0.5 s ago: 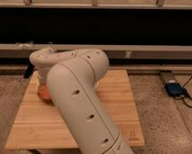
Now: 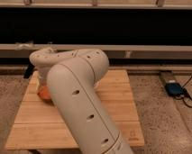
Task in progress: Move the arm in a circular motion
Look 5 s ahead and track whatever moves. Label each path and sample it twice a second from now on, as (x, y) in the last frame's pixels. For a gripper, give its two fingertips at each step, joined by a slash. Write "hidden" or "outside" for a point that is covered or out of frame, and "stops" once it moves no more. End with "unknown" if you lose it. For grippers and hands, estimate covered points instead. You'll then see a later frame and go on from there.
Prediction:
robot's right gripper: (38, 93)/(58, 88) (38, 93)/(58, 88) (38, 93)/(58, 88) (38, 93)/(58, 87) (30, 95)/(52, 86) (33, 107)/(56, 96) (47, 114)/(71, 106) (70, 110)/(92, 107) (88, 100)/(109, 101) (98, 88)/(119, 91) (98, 76)/(117, 79)

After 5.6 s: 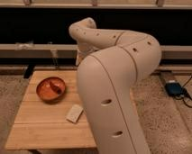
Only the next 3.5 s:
robot's right gripper: (79, 66)/(98, 65) (57, 64)/(77, 59) (36, 74)/(57, 65) (16, 91)/(39, 76) (3, 111)/(29, 92) (21, 116)/(47, 100) (47, 110)/(71, 101) (53, 107)/(77, 99)

